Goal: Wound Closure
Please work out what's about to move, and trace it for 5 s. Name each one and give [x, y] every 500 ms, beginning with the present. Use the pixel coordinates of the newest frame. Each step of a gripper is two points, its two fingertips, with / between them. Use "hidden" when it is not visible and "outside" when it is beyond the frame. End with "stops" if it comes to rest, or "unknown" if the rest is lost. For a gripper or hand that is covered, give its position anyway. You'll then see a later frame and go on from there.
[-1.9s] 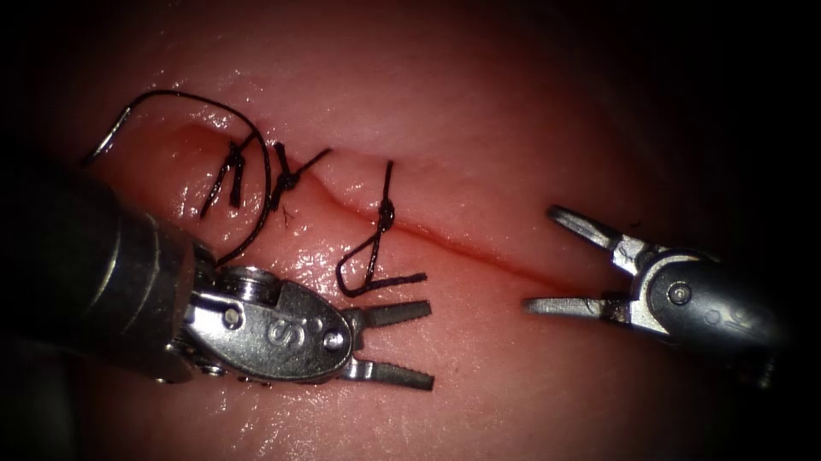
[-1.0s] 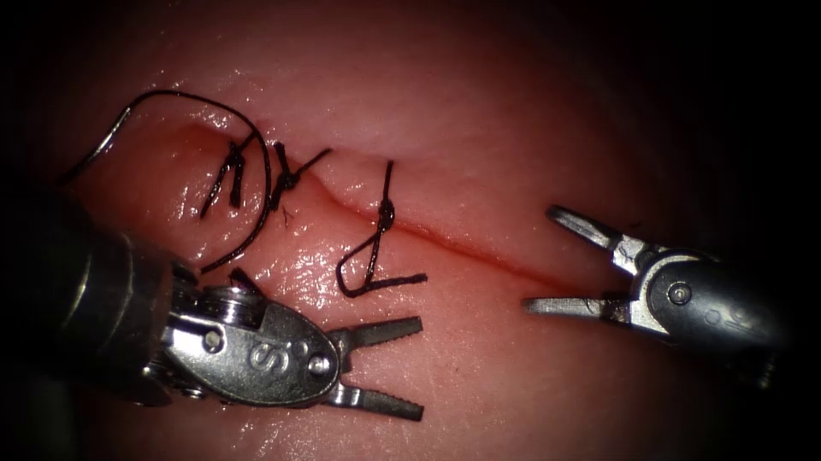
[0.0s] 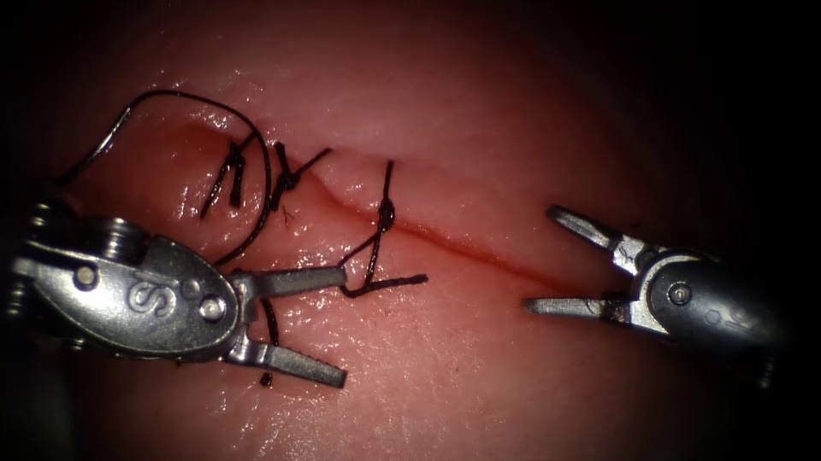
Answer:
black suture thread tail: [373, 271] [373, 271] [373, 271] [373, 280] [368, 262] [373, 280] [380, 290] [384, 295] [386, 299] stops
left gripper: [345, 274]/[345, 379] [405, 254]/[414, 379] [412, 252]/[422, 370] [430, 282]/[436, 332] [414, 265]/[414, 284] [424, 292]/[424, 311] [434, 307]/[432, 328] [438, 314]/[437, 334] [442, 319]/[440, 340] stops
right gripper: [548, 210]/[523, 305] [548, 210]/[523, 305] [548, 210]/[523, 305] [548, 210]/[523, 305] [548, 210]/[523, 305] [493, 235]/[474, 332] [414, 234]/[400, 332] [371, 213]/[360, 308] [331, 197]/[322, 292] [307, 191]/[299, 284] [294, 183]/[285, 277]

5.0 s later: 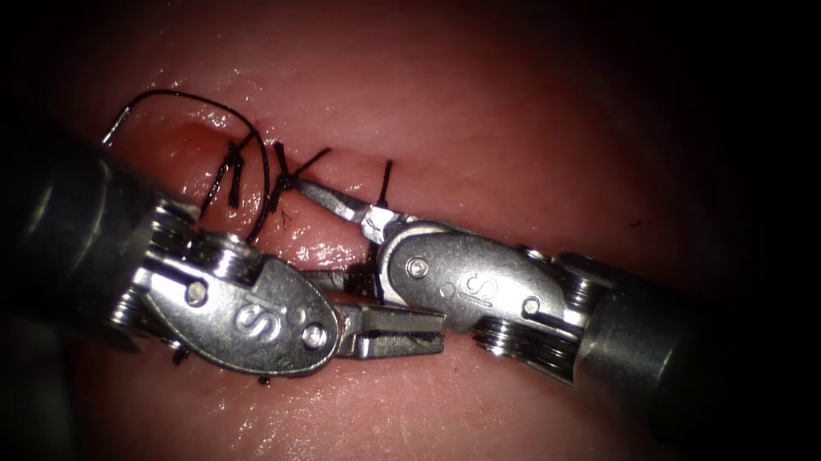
black suture thread tail: [386, 302] [384, 307] [378, 320] [445, 352] [511, 383] [554, 416] [532, 410] [523, 407] [529, 405] stops
left gripper: [444, 324]/[443, 344] [443, 327]/[441, 347] [439, 332]/[436, 352] [507, 369]/[504, 390] [575, 407]/[571, 427] [617, 450]/[613, 457] [552, 405]/[558, 459] [449, 396]/[453, 459] [388, 373]/[393, 459] [345, 294]/[358, 424] [303, 202]/[327, 378]
right gripper: [294, 183]/[285, 277] [273, 227]/[271, 241] [291, 183]/[283, 241] [402, 155]/[385, 226] [513, 127]/[487, 212] [581, 114]/[549, 206] [578, 118]/[547, 212] [577, 121]/[546, 215] [577, 124]/[545, 217] [565, 132]/[534, 225] [550, 141]/[520, 234]

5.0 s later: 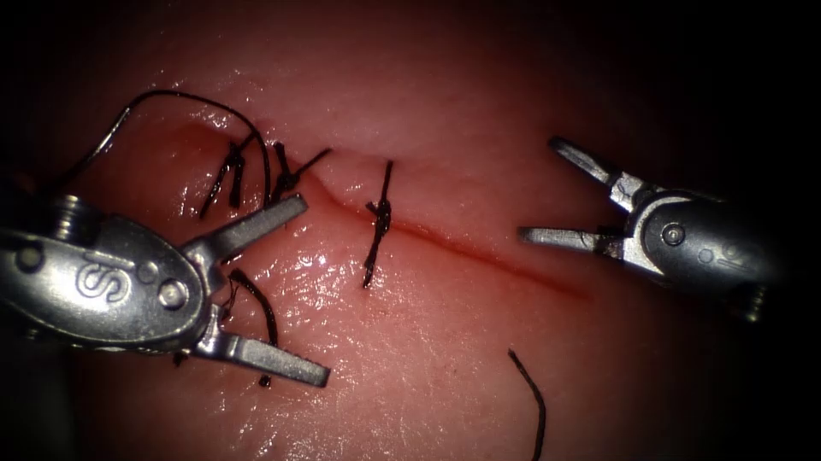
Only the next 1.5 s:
left gripper: [303, 202]/[327, 378] [247, 186]/[278, 342] [191, 170]/[229, 307] [158, 160]/[200, 286]
right gripper: [550, 141]/[520, 234] [545, 145]/[514, 239] [540, 149]/[509, 243] [538, 151]/[505, 246]

